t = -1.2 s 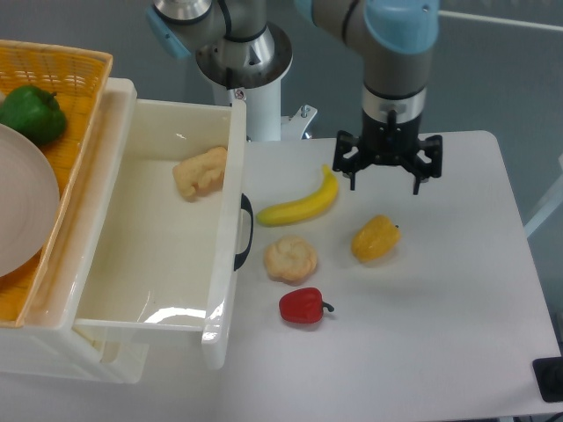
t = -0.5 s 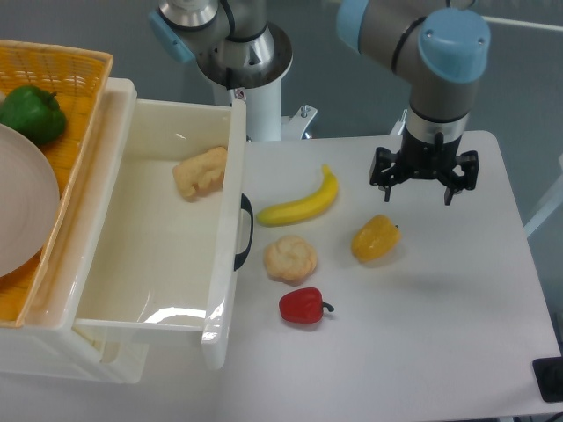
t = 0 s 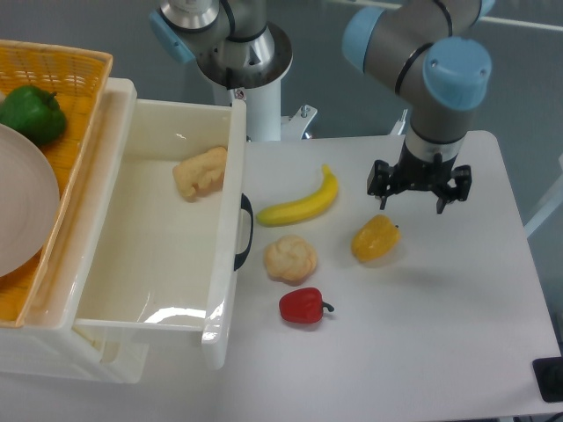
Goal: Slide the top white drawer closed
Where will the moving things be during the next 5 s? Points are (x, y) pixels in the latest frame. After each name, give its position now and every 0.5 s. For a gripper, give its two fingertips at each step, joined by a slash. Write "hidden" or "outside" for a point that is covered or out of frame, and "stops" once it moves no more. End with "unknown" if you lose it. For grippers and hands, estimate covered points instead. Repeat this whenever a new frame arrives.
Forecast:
white drawer with black handle: (165, 229) (165, 229) (165, 229) (165, 229) (165, 229) (165, 229) (165, 229) (160, 229) (149, 229) (135, 229) (117, 228)
tan bread piece: (201, 172) (201, 172) (201, 172) (201, 172) (201, 172) (201, 172) (201, 172) (197, 173) (187, 173) (173, 172) (157, 172)
gripper: (436, 207)/(384, 203) (402, 236)/(353, 233) (369, 257)/(323, 256) (336, 269)/(290, 267) (324, 273)/(277, 269) (309, 275)/(262, 270) (306, 275)/(259, 270) (300, 275)/(252, 269) (292, 274)/(243, 267) (277, 275)/(228, 266) (260, 276)/(210, 266)

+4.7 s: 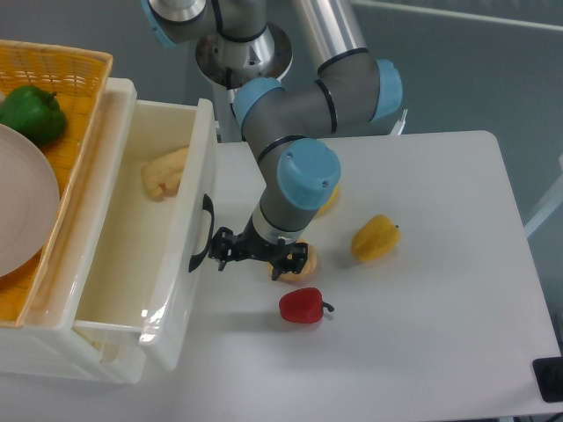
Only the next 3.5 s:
white drawer with black handle: (130, 229) (111, 228) (91, 227) (82, 226) (75, 226) stops
tan bread piece: (169, 172) (151, 171) (134, 171) hidden hidden hidden hidden hidden
gripper: (271, 275)/(221, 266) (253, 275)/(203, 265) (233, 276)/(183, 264) (222, 276)/(172, 262) (217, 276)/(167, 262) (215, 275)/(164, 262) (246, 279)/(193, 268) (319, 275)/(265, 263)

